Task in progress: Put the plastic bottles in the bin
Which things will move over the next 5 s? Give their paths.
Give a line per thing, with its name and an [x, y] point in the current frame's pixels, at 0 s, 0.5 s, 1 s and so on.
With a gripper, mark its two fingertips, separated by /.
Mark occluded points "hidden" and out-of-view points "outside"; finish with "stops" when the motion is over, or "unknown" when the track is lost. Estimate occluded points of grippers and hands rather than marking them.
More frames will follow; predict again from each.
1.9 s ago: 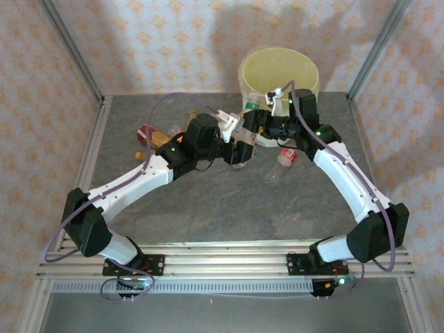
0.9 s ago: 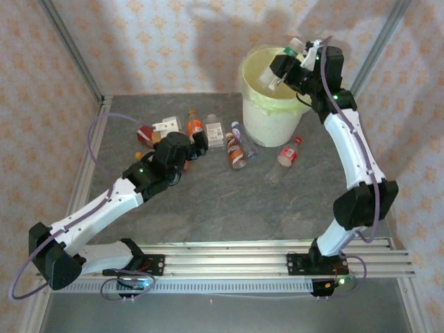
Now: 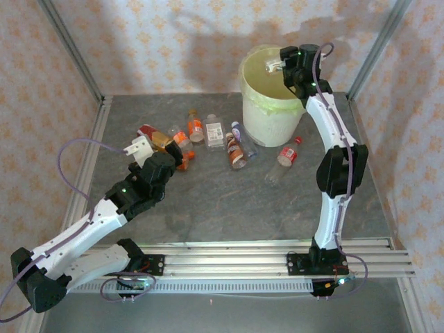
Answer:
clear bottle with green label: [283, 64] [286, 77] [289, 90] [291, 98] stops
cola bottle with red cap: [282, 162] [282, 162] [282, 162] [282, 162] [282, 162] [282, 162] [282, 162] [286, 164] [291, 164] [300, 155] [315, 117]
robot's left gripper: [144, 157]/[169, 144] [144, 158]/[169, 145] [144, 159]/[169, 146] [150, 159]/[175, 147] [160, 158]/[184, 147] [162, 157]/[186, 146] [162, 157]/[186, 146] [165, 157]/[189, 146] [169, 156]/[193, 147] [170, 156]/[194, 146] [168, 155]/[191, 143]
robot's right gripper: [283, 53]/[286, 69] [283, 47]/[286, 72] [288, 54]/[296, 79] [291, 46]/[309, 65] [302, 111]/[325, 124] [277, 160]/[300, 153] [280, 152]/[303, 159] [280, 155]/[295, 168] [282, 160]/[294, 169] [294, 152]/[305, 159] [305, 118]/[317, 125]

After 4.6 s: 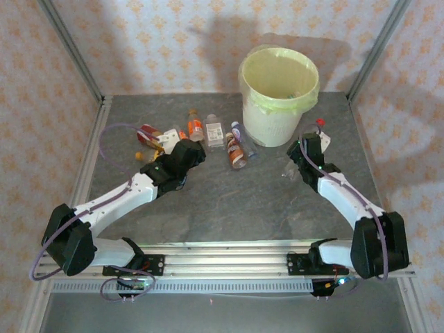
cola bottle with red cap: [302, 151] [318, 109] [312, 66] [292, 63] [273, 63] [268, 65] hidden hidden hidden [263, 95] [263, 95]
robot's left gripper: [171, 155]/[195, 146] [165, 156]/[188, 143] [155, 162]/[177, 146] [147, 170]/[167, 152] [142, 173]/[162, 154] [144, 174]/[163, 156] [144, 174]/[164, 156] [151, 175]/[171, 158] [146, 171]/[164, 152] [143, 169]/[155, 149] [137, 135]/[151, 116]
robot's right gripper: [297, 147]/[308, 155] [310, 104]/[322, 111] [301, 61]/[315, 64] [279, 53]/[290, 54] [263, 64]/[273, 63] [254, 71]/[267, 69] [253, 72]/[267, 69] [268, 65]/[292, 61] [275, 116]/[299, 114] [281, 120]/[307, 117] [282, 121]/[308, 118]

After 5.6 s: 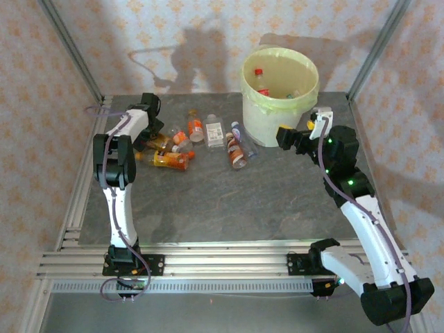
bottle with red and gold label: [155, 140] [154, 139] [167, 112] [211, 118] [219, 120] [222, 120] [233, 115] [243, 110] [268, 76] [286, 67] [282, 87]
robot's left gripper: [139, 146]/[153, 130] [142, 141]/[151, 130] [152, 109]/[160, 96] [205, 102]/[217, 96] [213, 104]/[227, 99] [215, 107]/[229, 102] [221, 110]/[235, 102] [215, 108]/[232, 96] [152, 123]/[174, 107] [128, 148]/[149, 129] [131, 170]/[151, 152]
robot's right gripper: [282, 126]/[307, 123] [281, 126]/[306, 123] [273, 124]/[295, 124] [234, 136]/[252, 132] [211, 127]/[229, 123] [214, 127]/[226, 125] [222, 131]/[233, 130] [229, 130]/[241, 130] [258, 80]/[270, 81] [279, 68]/[292, 71] [273, 69]/[299, 72]

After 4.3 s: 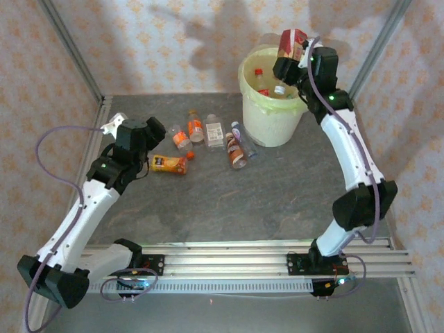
bottle with red and gold label: [288, 59] [284, 79] [280, 94] stops
juice bottle with yellow-orange label: [162, 163] [162, 163] [162, 163] [162, 163] [162, 163] [162, 163] [163, 161] [176, 147] [192, 131] [205, 122] [216, 116]
robot's left gripper: [133, 143]/[154, 124] [129, 166]/[150, 147] [135, 172]/[155, 155] [136, 176]/[153, 156] [142, 174]/[155, 154] [149, 172]/[160, 153] [153, 166]/[161, 152] [155, 156]/[162, 145] [183, 123]/[193, 117] [209, 117]/[219, 116] [215, 115]/[228, 115]
robot's right gripper: [278, 63]/[290, 66] [276, 69]/[293, 71] [275, 74]/[301, 77] [274, 86]/[299, 87] [250, 120]/[273, 113] [248, 125]/[271, 118] [248, 126]/[271, 119] [247, 128]/[268, 124] [223, 137]/[239, 130] [206, 149]/[222, 139] [210, 143]/[221, 139]

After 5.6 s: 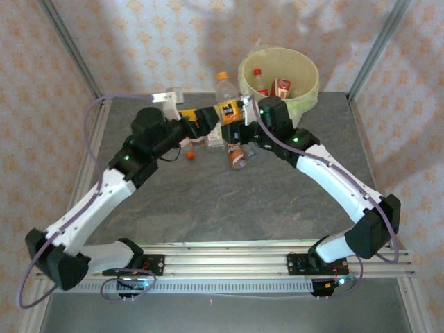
juice bottle with yellow-orange label: [230, 108] [270, 64] [273, 67] [268, 82] [266, 86] stops
robot's left gripper: [197, 110]/[217, 108] [160, 123]/[183, 112] [155, 137]/[180, 125] [147, 139]/[172, 127] [151, 139]/[176, 127] [151, 143]/[174, 128] [156, 146]/[178, 131] [161, 148]/[183, 133] [163, 149]/[185, 135] stops
robot's right gripper: [222, 129]/[232, 125] [252, 92]/[264, 90] [271, 71]/[284, 71] [266, 84]/[285, 85] [272, 71]/[295, 73] [254, 98]/[278, 95] [225, 142]/[245, 141] [227, 152]/[245, 151] [227, 157]/[244, 156] [229, 160]/[243, 160] [234, 161]/[247, 161]

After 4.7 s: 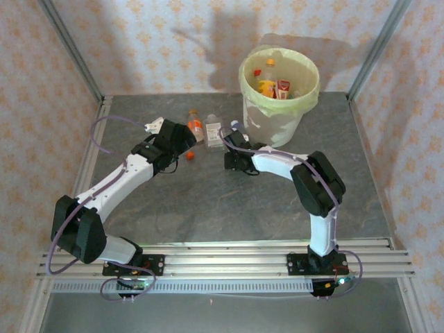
bottle with brown label: hidden [237, 144] [243, 125] [268, 96] [294, 70] [301, 73] [295, 94] stops
robot's left gripper: [165, 150]/[186, 136] [166, 150]/[187, 135] [167, 152]/[188, 138] [167, 154]/[187, 139] [164, 154]/[184, 139] [160, 155]/[180, 139] [157, 156]/[178, 141] [161, 158]/[181, 143] [173, 153]/[194, 142] [179, 154]/[198, 146] [179, 154]/[192, 149]
robot's right gripper: [230, 161]/[243, 161] [236, 161]/[248, 160] [239, 146]/[251, 144] [264, 103]/[277, 103] [288, 85]/[302, 87] [298, 76]/[316, 78] [299, 76]/[326, 76] [303, 84]/[333, 88] [301, 108]/[328, 114] [304, 110]/[332, 116] [305, 110]/[333, 116]

